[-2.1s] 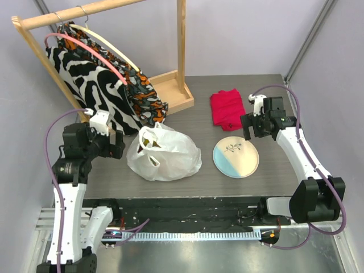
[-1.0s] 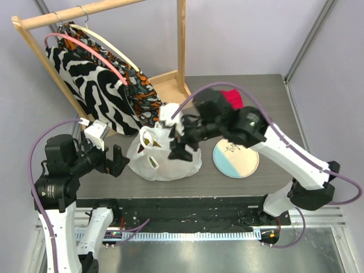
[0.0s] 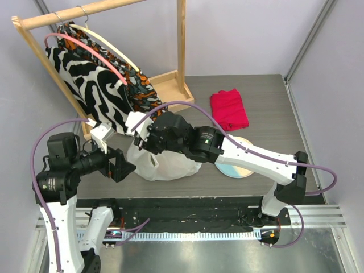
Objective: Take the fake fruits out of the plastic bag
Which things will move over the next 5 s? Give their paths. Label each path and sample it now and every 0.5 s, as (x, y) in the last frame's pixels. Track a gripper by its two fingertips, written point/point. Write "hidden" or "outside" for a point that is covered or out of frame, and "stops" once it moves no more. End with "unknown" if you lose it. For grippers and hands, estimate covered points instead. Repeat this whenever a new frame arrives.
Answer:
white plastic bag: (164, 153) (164, 150) (166, 145) (186, 125) (212, 101) (234, 84) (231, 106) (211, 125) (203, 130) (199, 132) (192, 137)
yellow pear: hidden hidden (163, 140) hidden hidden hidden hidden hidden hidden hidden (183, 138)
green fake fruit: hidden hidden hidden hidden hidden hidden (218, 117) (202, 134) (195, 140) hidden hidden
robot's left gripper: (120, 153)/(136, 165) (122, 143)/(138, 156) (137, 119)/(151, 131) (148, 115)/(151, 116) (186, 71)/(186, 71) (204, 61)/(204, 62) (192, 120)/(192, 121) (190, 135)/(190, 135) (184, 140)/(185, 141) (176, 139)/(176, 139) (164, 153)/(164, 154)
robot's right gripper: (141, 143)/(144, 133) (152, 121)/(152, 121) (172, 121)/(172, 121) (181, 118)/(181, 118) (252, 65)/(252, 65) (277, 56)/(277, 56) (268, 121)/(269, 121) (251, 102)/(266, 94) (209, 133)/(210, 129) (201, 144)/(202, 142) (200, 109)/(202, 107)

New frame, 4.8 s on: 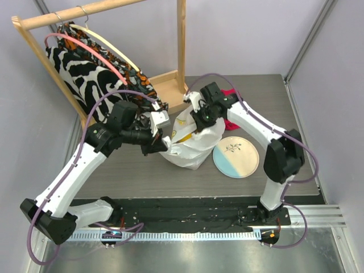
white plastic bag: (193, 138) (190, 135) (190, 139) (188, 141) (187, 141) (186, 139) (187, 135) (187, 135) (186, 135) (185, 137) (184, 141)
yellow pear: (184, 138) (183, 137) (183, 137) (183, 137) (183, 138) (184, 136) (198, 136) (237, 151) (236, 147) (235, 149) (236, 153)
robot's left gripper: (167, 148)/(167, 149) (167, 151)/(167, 151) (170, 151)/(170, 151) (166, 152)/(166, 152) (164, 154)/(164, 154) (163, 152)/(164, 152) (164, 147)/(164, 147) (162, 144)/(163, 144) (162, 144)/(162, 145) (162, 153)/(162, 153) (156, 154)/(156, 154)
robot's right gripper: (199, 130)/(200, 129) (195, 106)/(204, 99) (194, 123)/(197, 119) (182, 137)/(188, 129) (175, 139)/(187, 131) (178, 141)/(186, 135) (196, 143)/(202, 131) (235, 155)/(244, 148) (226, 151)/(238, 139) (182, 133)/(189, 120) (178, 130)/(182, 121)

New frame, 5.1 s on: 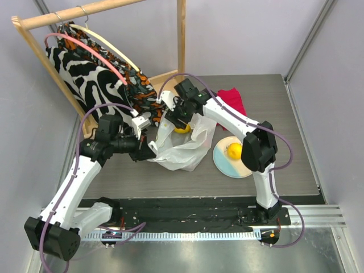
white plastic bag: (184, 141) (183, 142) (182, 143) (177, 145) (175, 144) (174, 143) (171, 144) (167, 144) (163, 144) stops
yellow lemon: (182, 127) (181, 128) hidden (173, 131) (173, 131) (170, 133) hidden hidden hidden (154, 140) (154, 140)
robot's left gripper: (155, 155)/(156, 155) (156, 155)/(156, 156) (155, 151)/(155, 151) (150, 157)/(151, 157) (150, 159)/(150, 160) (150, 159)/(150, 160) (144, 166)/(144, 167) stops
robot's right gripper: (177, 128)/(181, 117) (179, 135)/(182, 122) (180, 142)/(180, 132) (171, 140)/(173, 124) (172, 138)/(172, 123) (173, 138)/(173, 129) (162, 152)/(166, 137) (157, 149)/(165, 133) (152, 143)/(157, 133) (157, 146)/(161, 136) (159, 146)/(164, 136)

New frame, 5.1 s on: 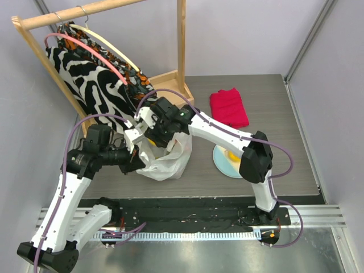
white plastic bag: (164, 146) (164, 145) (165, 144) (165, 144) (165, 144) (163, 145) (162, 124) (162, 144) (160, 147) stops
yellow lemon: (154, 139) (201, 145) (247, 151) (247, 151) (245, 150) (245, 149) (244, 152) (244, 151) (244, 151) hidden hidden
green fake fruit: hidden hidden (168, 154) (168, 154) hidden hidden hidden (154, 144) (155, 144) (156, 146) (156, 147)
robot's left gripper: (145, 164)/(145, 165) (147, 160)/(148, 160) (148, 158)/(148, 158) (148, 160)/(148, 160) (148, 164)/(148, 164) (142, 157)/(142, 158) (137, 106)/(137, 106) (131, 165)/(131, 166) (131, 169)/(131, 169) stops
robot's right gripper: (159, 144)/(164, 133) (216, 111)/(225, 103) (245, 156)/(255, 151) (234, 149)/(250, 140) (169, 131)/(177, 121) (155, 141)/(165, 134) (175, 88)/(190, 86) (159, 131)/(169, 123) (162, 156)/(169, 149) (139, 147)/(149, 134) (140, 149)/(152, 136)

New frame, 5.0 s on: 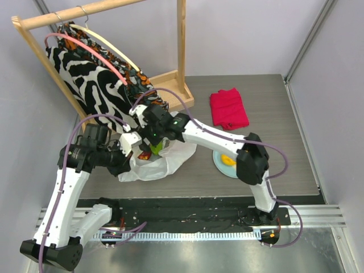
white plastic bag: (159, 149) (160, 148) (158, 146) (157, 145) (159, 137) (161, 138) (162, 139) (162, 139) stops
dark red apple: (144, 154) (143, 153) (144, 154) (148, 151) (170, 127) (225, 160) (238, 168) stops
green fake fruit: (156, 147) (156, 148) (156, 148) (159, 147) (156, 139) (155, 137) (155, 137) (155, 137) hidden hidden hidden
robot's left gripper: (130, 168)/(130, 169) (129, 155)/(130, 155) (131, 154)/(131, 155) (131, 156)/(131, 156) stops
robot's right gripper: (141, 149)/(152, 136) (143, 154)/(152, 143) (134, 156)/(146, 146) (140, 161)/(149, 152) (165, 127)/(172, 116) (226, 176)/(224, 160) (241, 175)/(236, 159) (232, 165)/(228, 143) (167, 148)/(166, 135) (154, 151)/(152, 142) (174, 147)/(171, 140)

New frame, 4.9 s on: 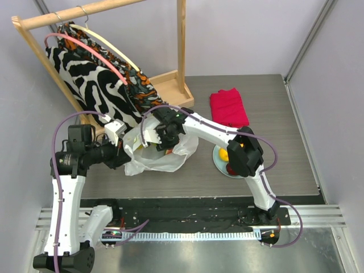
watermelon slice: (170, 149) (166, 146) (161, 143) (186, 140) (240, 142) (257, 146) (251, 149) stops
robot's left gripper: (130, 158)/(131, 158) (130, 157)/(131, 158) (131, 156)/(131, 156) (132, 153)/(132, 153) stops
robot's right gripper: (170, 149)/(166, 140) (175, 149)/(173, 145) (164, 141)/(164, 140) (161, 123)/(161, 121) (268, 117)/(270, 117) (262, 148)/(263, 148) (254, 145)/(257, 145) (245, 124)/(262, 122) (165, 140)/(168, 129) (151, 147)/(159, 138) (147, 148)/(158, 136)

